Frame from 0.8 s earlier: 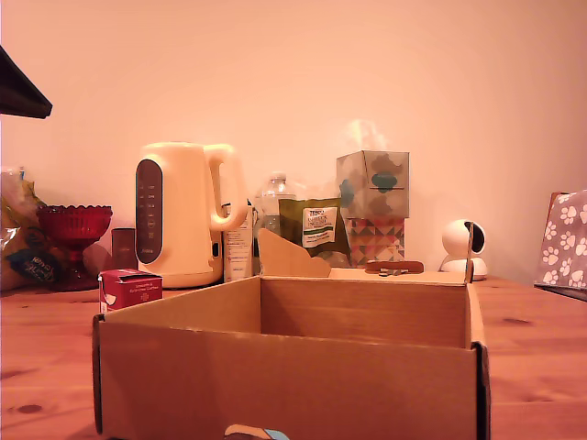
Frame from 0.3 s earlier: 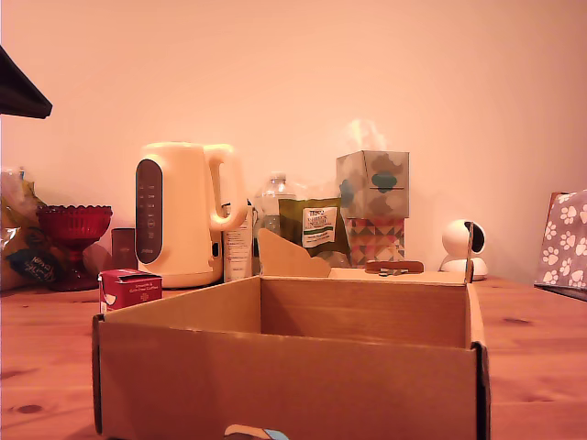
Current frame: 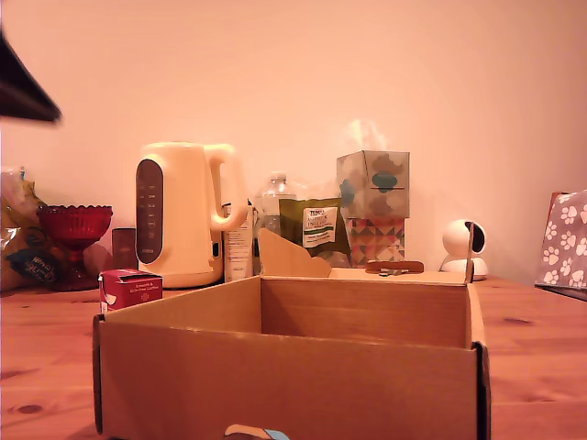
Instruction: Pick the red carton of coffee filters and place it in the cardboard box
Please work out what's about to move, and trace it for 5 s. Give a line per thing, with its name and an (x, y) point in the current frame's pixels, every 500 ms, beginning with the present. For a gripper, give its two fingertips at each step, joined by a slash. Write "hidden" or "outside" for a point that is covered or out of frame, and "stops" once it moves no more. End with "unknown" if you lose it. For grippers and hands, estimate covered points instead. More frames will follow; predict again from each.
red carton of coffee filters: (130, 310) (130, 310) (130, 310) (130, 310) (130, 310) (130, 310) (117, 282) (131, 230) (203, 181) (275, 133) (314, 191)
black robot gripper: (56, 122)/(61, 115) (91, 181)/(97, 176) (85, 192)/(162, 164) (83, 262)/(168, 235) (79, 297)/(166, 271) (84, 310)/(160, 285) (81, 293)/(144, 279) (100, 239)/(155, 236) (175, 193)/(224, 188) (250, 148)/(293, 139) (289, 210)/(327, 204)

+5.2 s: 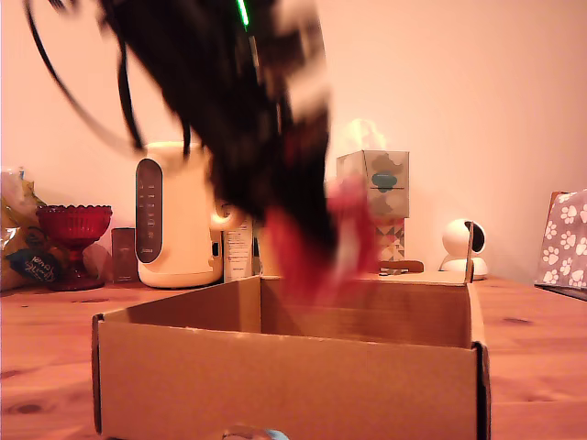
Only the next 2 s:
red carton of coffee filters: (321, 242) (318, 299) (331, 333) stops
black robot gripper: (295, 263)/(332, 260) (285, 288)/(333, 289) (272, 188)/(303, 182) (199, 148)/(205, 148) outside

